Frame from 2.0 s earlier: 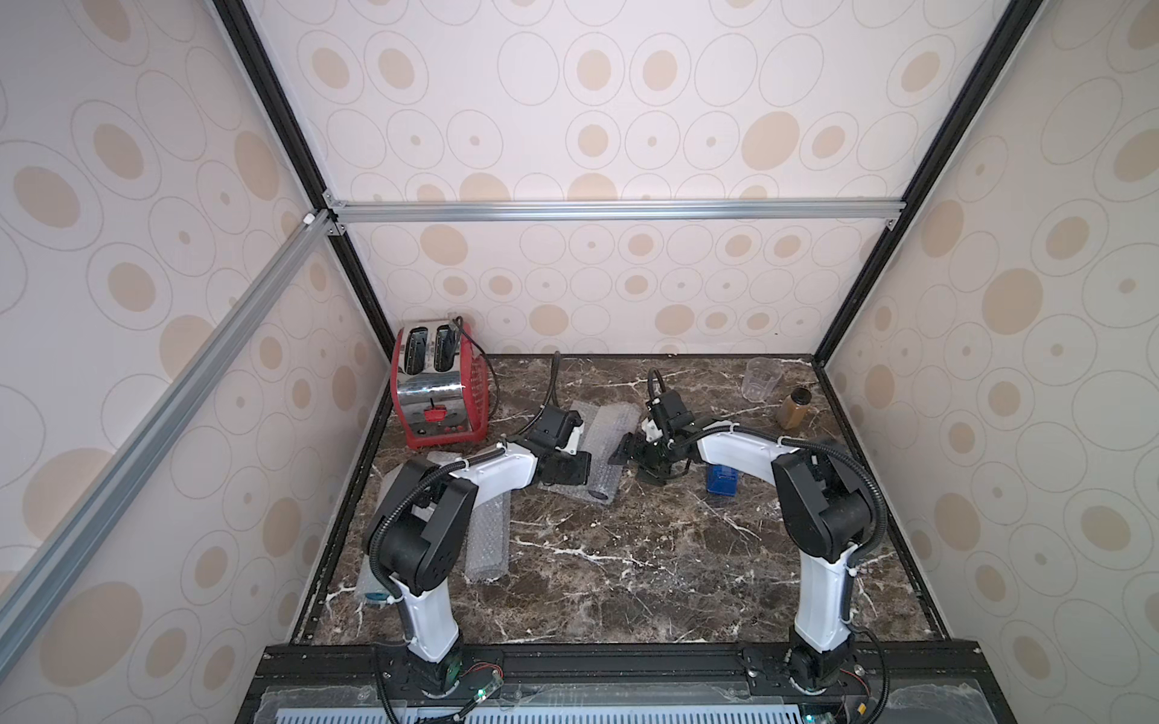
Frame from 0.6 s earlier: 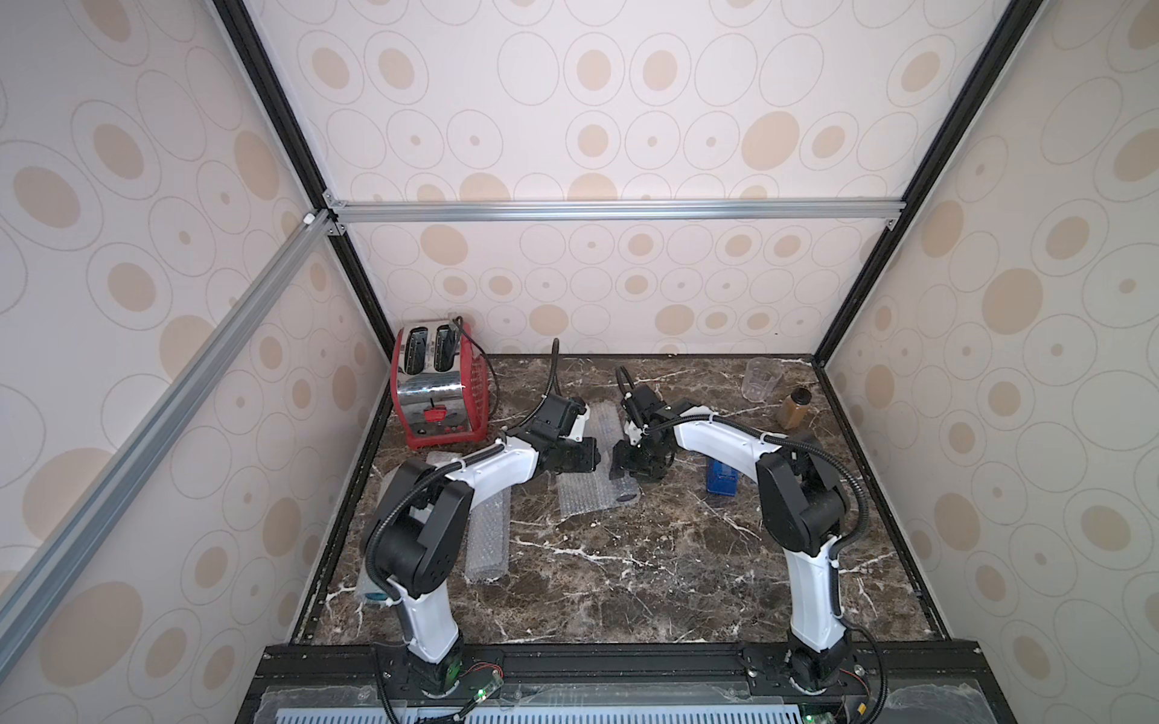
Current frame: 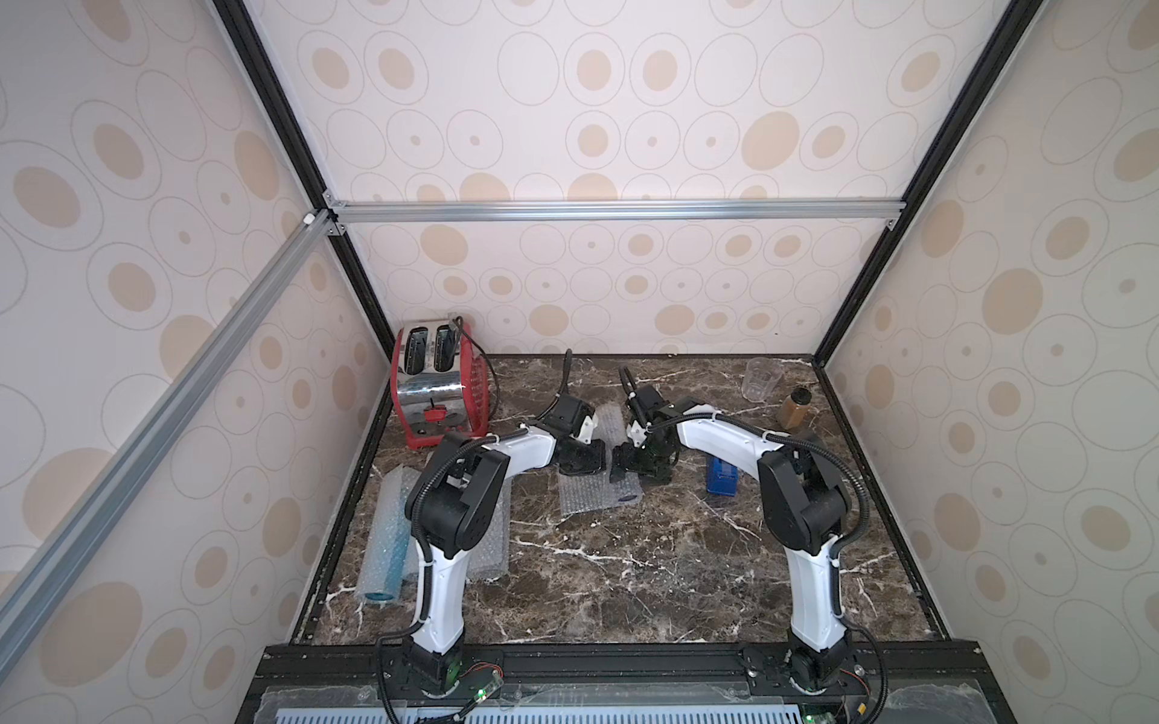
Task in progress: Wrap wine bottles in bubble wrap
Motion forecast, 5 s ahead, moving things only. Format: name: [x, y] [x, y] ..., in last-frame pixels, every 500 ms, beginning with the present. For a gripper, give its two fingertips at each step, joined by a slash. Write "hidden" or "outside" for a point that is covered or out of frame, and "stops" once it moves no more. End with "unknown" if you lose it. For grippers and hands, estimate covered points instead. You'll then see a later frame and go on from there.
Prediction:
robot's left gripper: [604, 467]/[607, 466] [609, 468]/[612, 467] [589, 468]/[596, 467] [547, 464]/[565, 460] [567, 460]/[569, 460] [581, 452]/[582, 452] [614, 447]/[616, 446] [619, 451]/[620, 450] stops

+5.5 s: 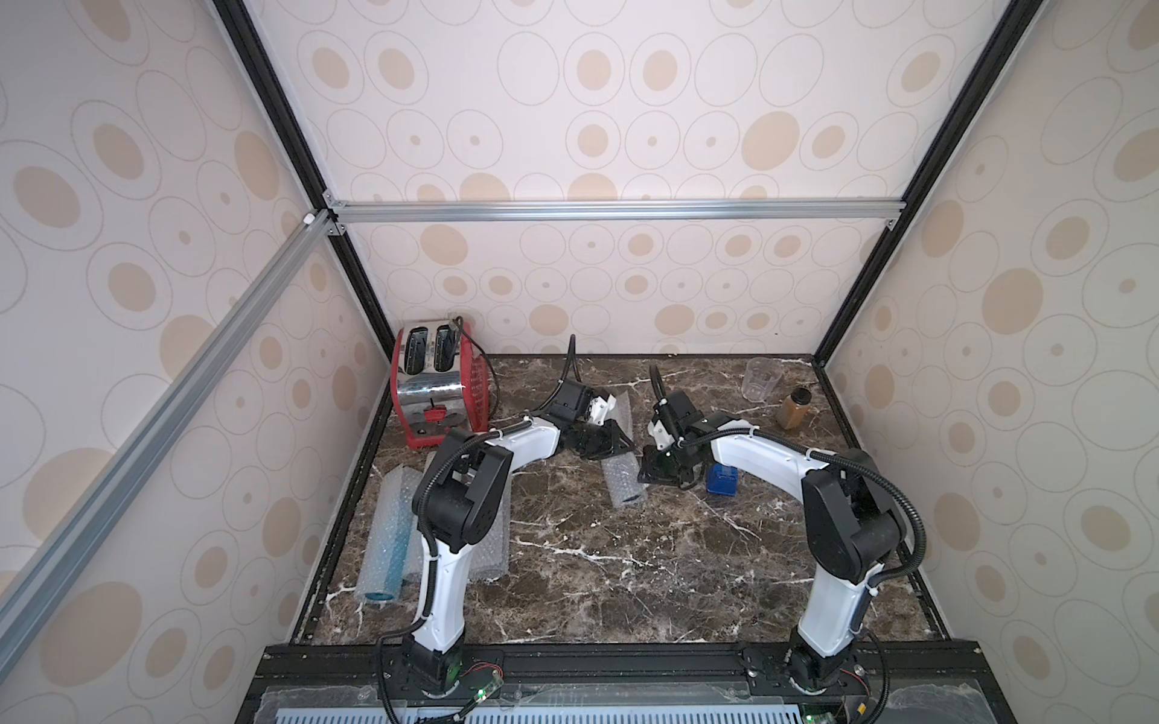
robot's left gripper: [625, 449]/[631, 447] [624, 449]/[633, 447] [623, 449]/[632, 446] [615, 448]/[629, 443] [575, 449]/[599, 441] [576, 456]/[602, 447] [580, 454]/[601, 447] [580, 454]/[601, 447] [581, 454]/[601, 447] [577, 449]/[602, 441] [585, 441]/[605, 434]
robot's right gripper: [638, 479]/[651, 481] [626, 466]/[634, 468] [633, 470]/[640, 472] [624, 470]/[628, 471] [614, 472]/[618, 473] [599, 472]/[602, 473] [602, 471]/[610, 474] [607, 474]/[616, 477] [600, 469]/[608, 472] stops

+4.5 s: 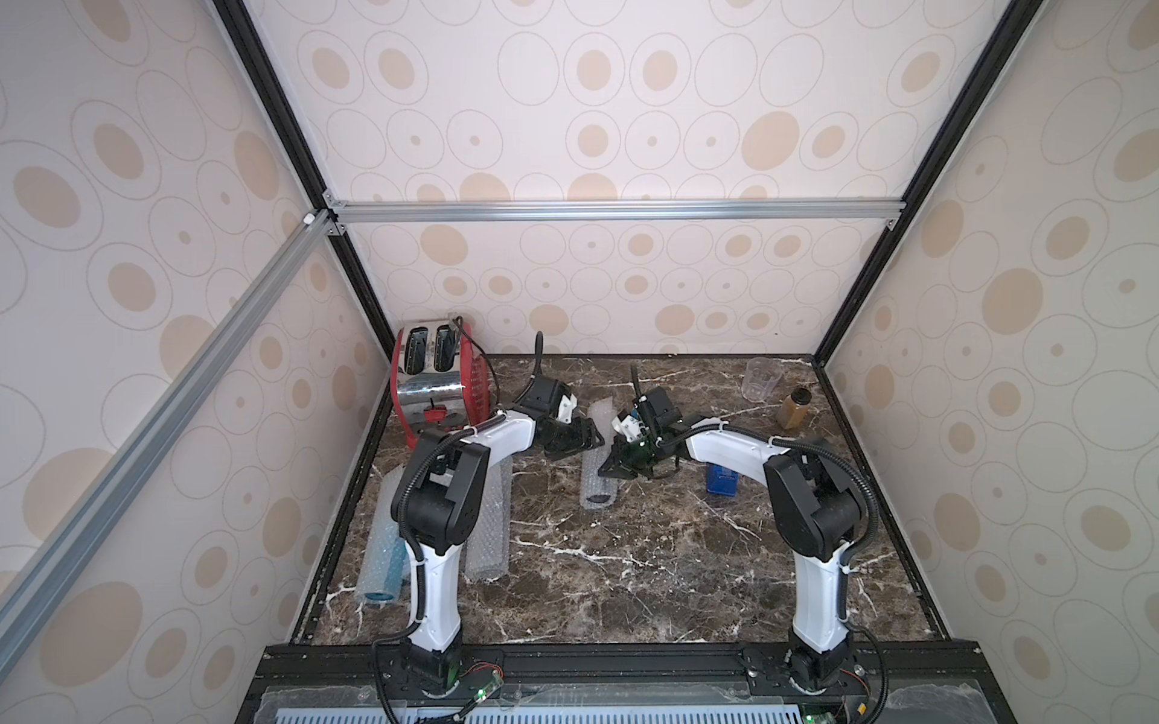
robot's right gripper: [599, 474]/[599, 474] [600, 474]/[601, 475] [664, 438]/[676, 444] [720, 450]/[733, 461] [726, 460]/[736, 470] [722, 470]/[731, 482] [712, 457]/[719, 468] [710, 454]/[713, 460] [708, 456]/[710, 460] [707, 450]/[708, 450] [712, 421]/[712, 422]

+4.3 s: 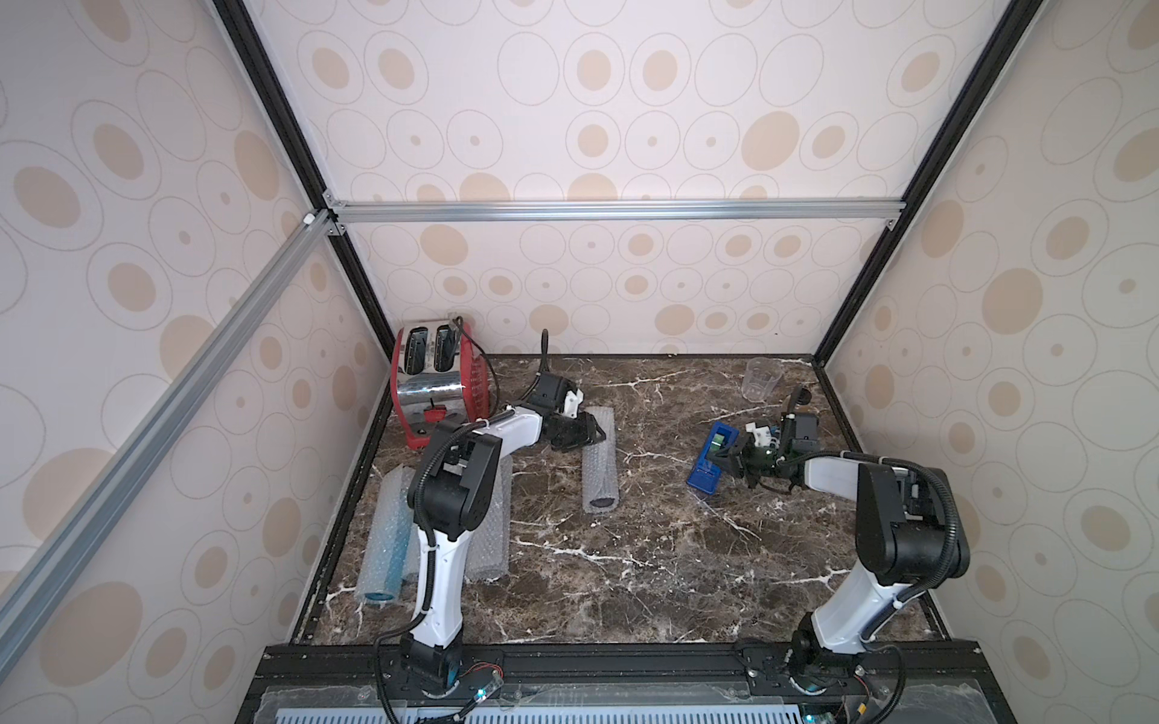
blue tape dispenser: [712, 458] [711, 456] [711, 454] [710, 453] [707, 458] [704, 463] [703, 462] [695, 465] [695, 471] [696, 477] [697, 481]
robot's right gripper: [708, 456]/[708, 457] [710, 431]/[710, 432] [714, 409]/[714, 410] [708, 442]/[708, 443] [710, 423]/[711, 424] [702, 429]/[702, 430] [702, 415]/[702, 416] [687, 464]/[687, 465] [693, 497]/[693, 498] [700, 496]/[701, 497] [701, 514]/[702, 515]

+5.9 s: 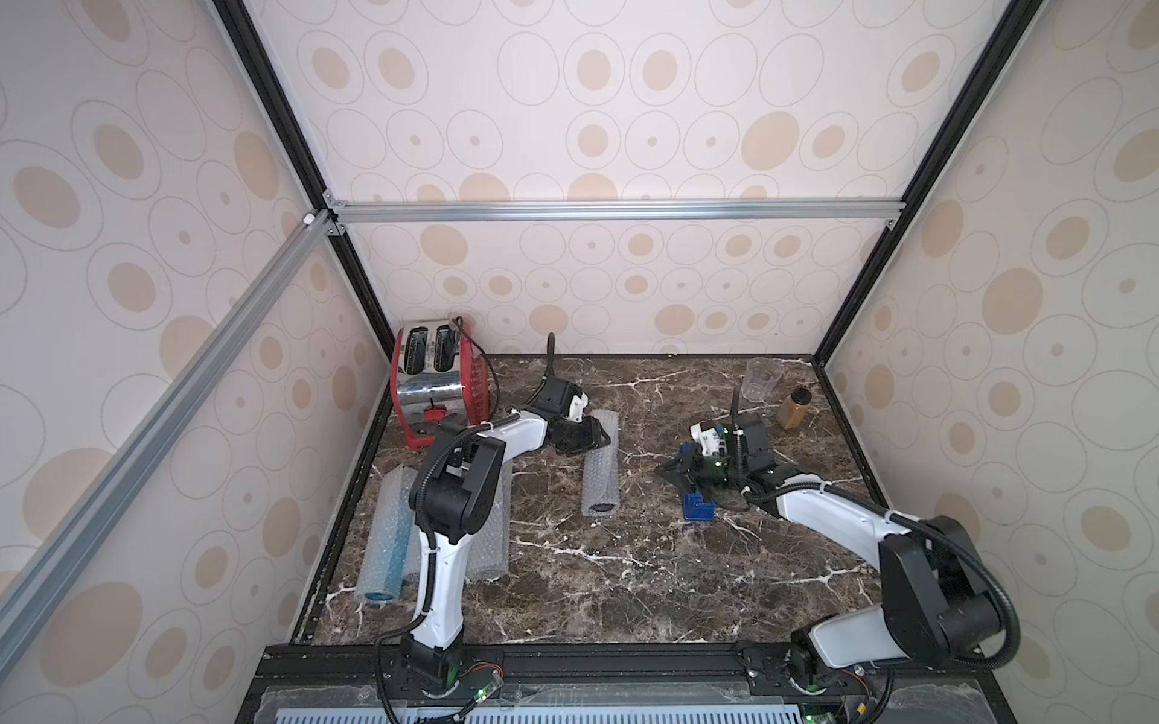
robot's right gripper: [656, 471]/[657, 472] [612, 454]/[612, 454] [602, 438]/[603, 439] [611, 458]/[612, 459] [612, 461]/[613, 463] [612, 458]/[616, 465] [621, 461]/[624, 467] [620, 444]/[623, 447] [622, 456]/[623, 457] [610, 460]/[611, 461] [604, 466]/[605, 466]

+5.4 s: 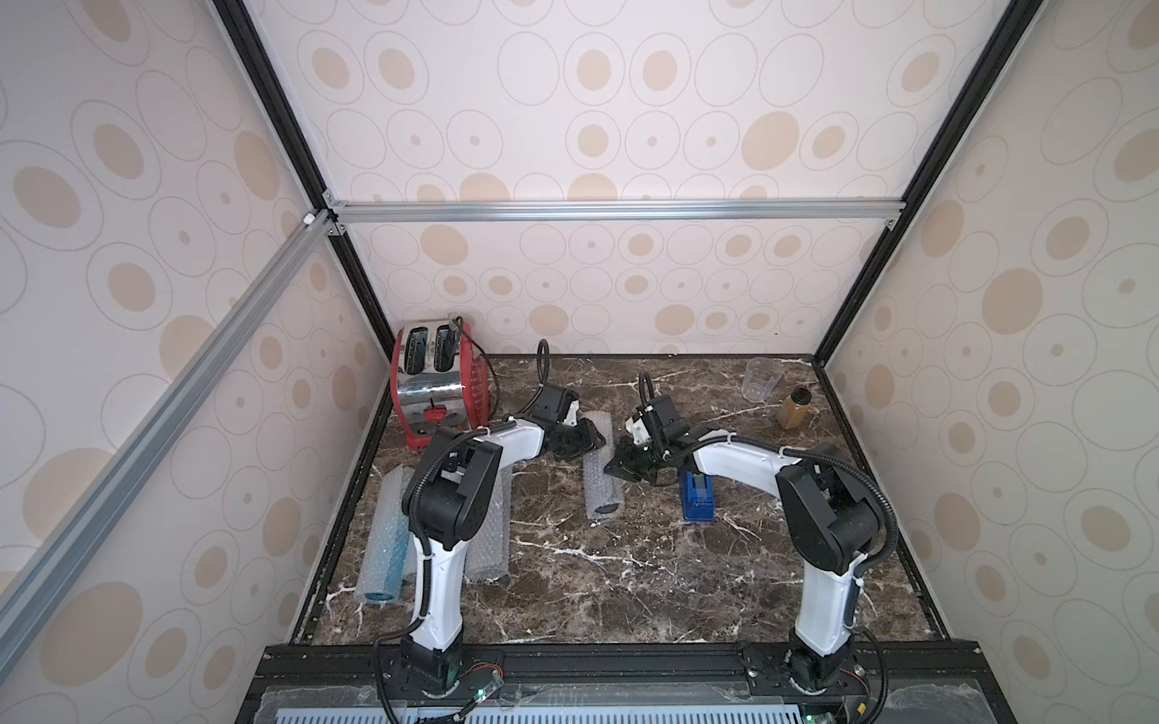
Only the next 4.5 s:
bubble wrap sheet: [601, 465] [601, 465] [599, 466] [595, 470] [580, 486] stops
dark bottle: [601, 471] [601, 471] [599, 471] [595, 475] [580, 490] stops
robot's left gripper: [589, 449]/[604, 442] [588, 449]/[604, 442] [588, 450]/[604, 443] [581, 453]/[597, 447] [552, 474]/[579, 471] [517, 421]/[560, 429] [443, 455]/[488, 456] [437, 455]/[482, 455] [429, 450]/[474, 446] [429, 453]/[474, 449]
robot's right gripper: [604, 471]/[607, 473] [606, 451]/[612, 455] [601, 463]/[608, 468] [603, 467]/[616, 478] [650, 427]/[678, 439] [726, 427]/[771, 434] [745, 454]/[790, 459] stops

